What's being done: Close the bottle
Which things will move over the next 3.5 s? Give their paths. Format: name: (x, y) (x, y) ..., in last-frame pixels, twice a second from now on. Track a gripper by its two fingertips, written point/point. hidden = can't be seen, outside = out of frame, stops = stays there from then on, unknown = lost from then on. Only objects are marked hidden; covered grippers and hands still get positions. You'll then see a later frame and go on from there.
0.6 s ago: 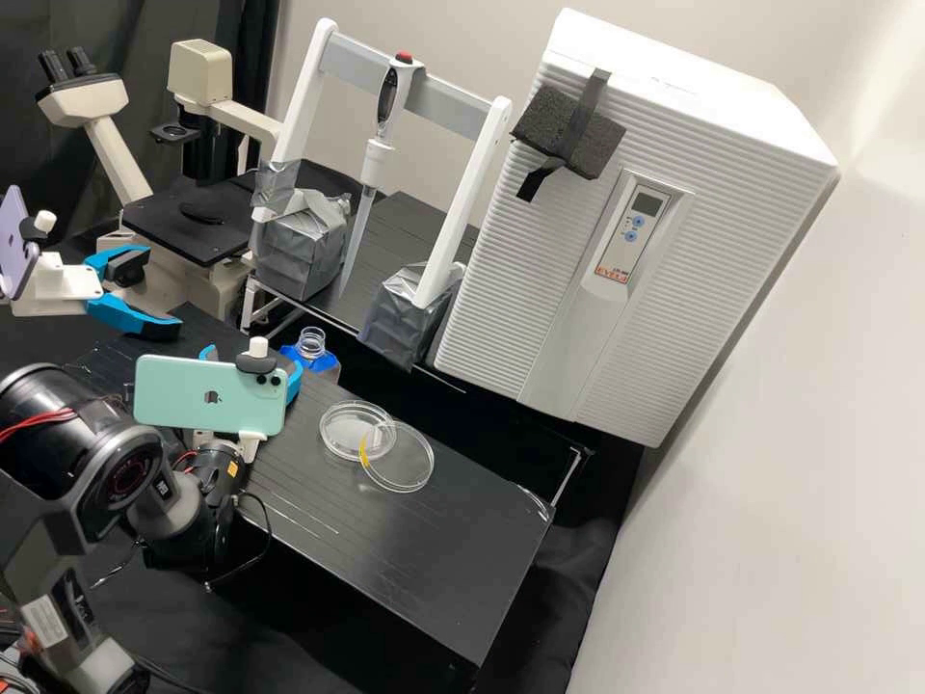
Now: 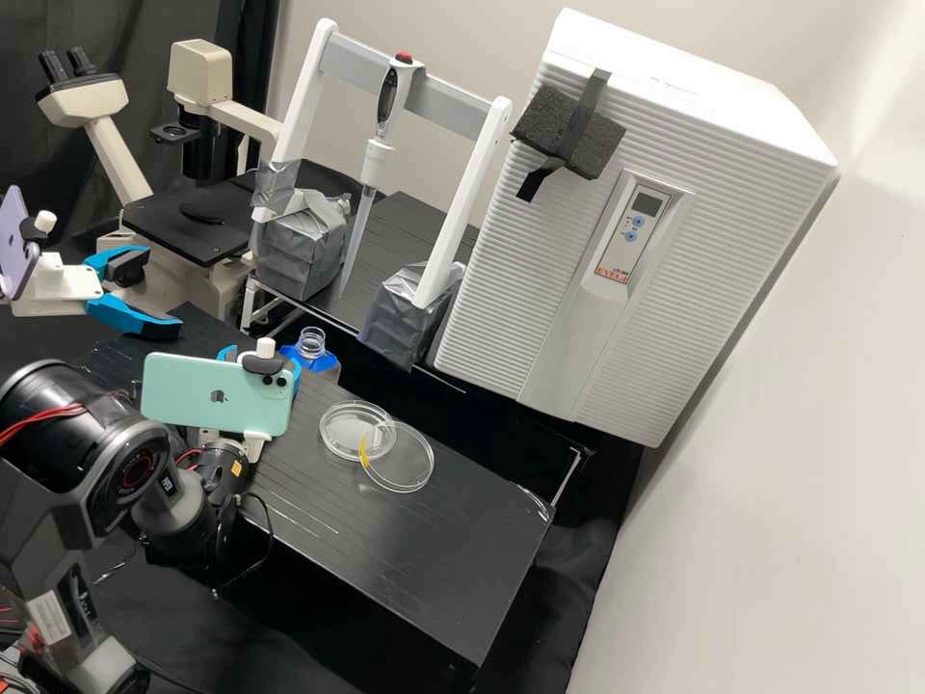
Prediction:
robot's right gripper: (282, 363)/(253, 357) (288, 363)/(258, 357) (288, 365)/(258, 359) (303, 326)/(274, 319) (319, 314)/(291, 306) (321, 319)/(293, 312) (325, 320)/(298, 313) (333, 320)/(306, 313)

